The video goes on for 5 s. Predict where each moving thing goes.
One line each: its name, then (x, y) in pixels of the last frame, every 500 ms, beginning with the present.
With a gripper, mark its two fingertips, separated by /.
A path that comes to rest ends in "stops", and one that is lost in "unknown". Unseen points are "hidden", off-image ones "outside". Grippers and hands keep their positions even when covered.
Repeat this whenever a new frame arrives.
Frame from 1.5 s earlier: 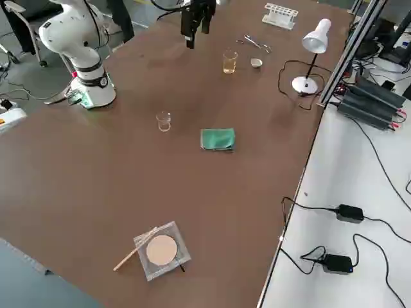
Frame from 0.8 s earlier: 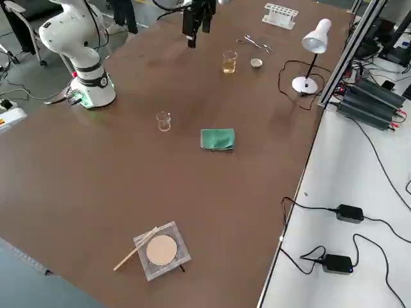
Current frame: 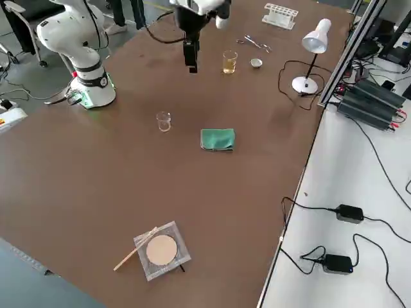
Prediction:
robot's left gripper: outside outside outside outside outside outside/(290, 2) outside/(287, 2) (280, 0)/(287, 3) (280, 1)/(285, 3) (282, 2)/(285, 3) outside/(286, 1)
robot's right gripper: (194, 71)/(196, 50) (183, 106)/(179, 82) (179, 128)/(171, 106) (175, 145)/(163, 126) (172, 146)/(157, 132) (172, 142)/(154, 133) (166, 141)/(150, 131) (166, 136)/(150, 126) (170, 131)/(153, 122) (172, 128)/(155, 120) (176, 125)/(159, 117)

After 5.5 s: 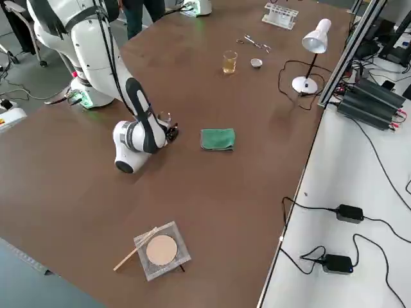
small clear glass beaker: (164, 121) (167, 119) (171, 118) (176, 114) (188, 105) (200, 95) (208, 88) (216, 81) stops
clear dropper: hidden hidden hidden hidden hidden hidden hidden (283, 17) (278, 21) (270, 27) (260, 33)
robot's left gripper: outside outside outside outside outside outside outside (284, 6)/(287, 8) (278, 14)/(281, 16) (268, 23)/(272, 25) (259, 30)/(262, 32)
robot's right gripper: (176, 124)/(160, 117) (174, 122)/(165, 118) (173, 121)/(167, 118) (182, 114)/(175, 112) (194, 104)/(188, 102) (206, 95)/(199, 92) (214, 86)/(208, 83) (221, 80)/(215, 77) stops

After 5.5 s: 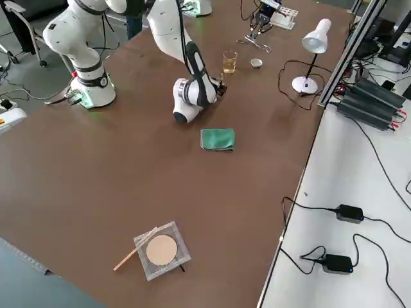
clear dropper: (250, 38) (244, 43) (241, 45) (239, 46) (237, 47) stops
robot's left gripper: (252, 36)/(255, 37) (244, 39)/(247, 41) (242, 40)/(245, 42) (239, 41)/(242, 43) (239, 44)/(242, 46) (237, 46)/(240, 47) stops

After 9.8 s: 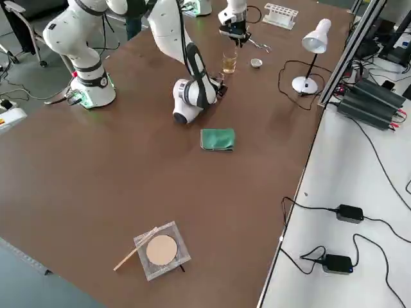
small clear glass beaker: (217, 81) (219, 78) (223, 67) (228, 55) (232, 43) (231, 40) (230, 37) stops
clear dropper: (237, 49) (257, 39) hidden hidden hidden hidden hidden hidden hidden hidden hidden
robot's left gripper: (238, 45)/(241, 46) (256, 36)/(259, 37) (278, 21)/(281, 22) (284, 3)/(288, 4) outside outside outside outside outside outside outside
robot's right gripper: (223, 81)/(217, 77) (223, 77)/(218, 74) (229, 68)/(223, 64) (234, 52)/(229, 47) (237, 42)/(232, 37) (236, 38)/(232, 32) (233, 34)/(230, 28) (231, 34)/(228, 28) stops

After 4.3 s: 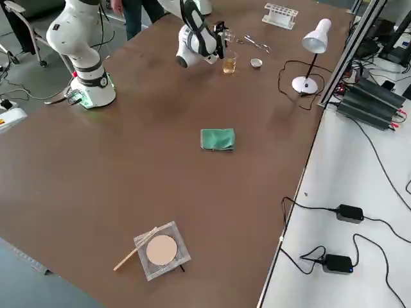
robot's left gripper: outside outside outside outside outside outside (283, 1)/(286, 1) (283, 2)/(285, 2) (282, 2)/(285, 3) (279, 0)/(291, 3) outside
robot's right gripper: (229, 34)/(228, 28) (229, 35)/(229, 29) (229, 36)/(229, 29) (230, 37)/(230, 30) (230, 38)/(231, 32) (231, 38)/(231, 31) (231, 37)/(232, 31) (231, 37)/(233, 31) (231, 35)/(233, 30) stops

